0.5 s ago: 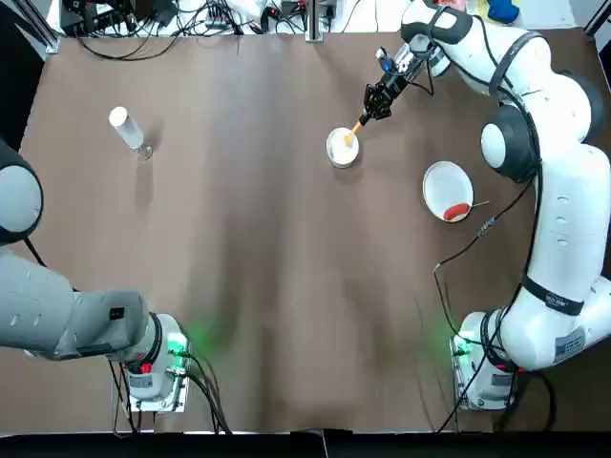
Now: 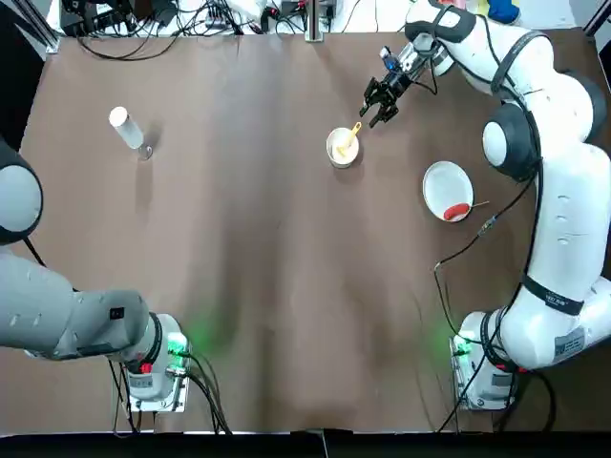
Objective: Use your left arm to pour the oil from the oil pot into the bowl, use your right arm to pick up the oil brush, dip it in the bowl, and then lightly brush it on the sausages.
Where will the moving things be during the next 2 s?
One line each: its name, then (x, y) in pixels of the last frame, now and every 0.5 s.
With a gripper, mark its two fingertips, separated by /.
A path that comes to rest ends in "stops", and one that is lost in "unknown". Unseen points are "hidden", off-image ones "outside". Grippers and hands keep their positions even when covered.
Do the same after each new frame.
right gripper: (361, 115)/(370, 126) (387, 95)/(400, 107) (423, 64)/(442, 75) (464, 32)/(490, 36) (480, 29)/(509, 30)

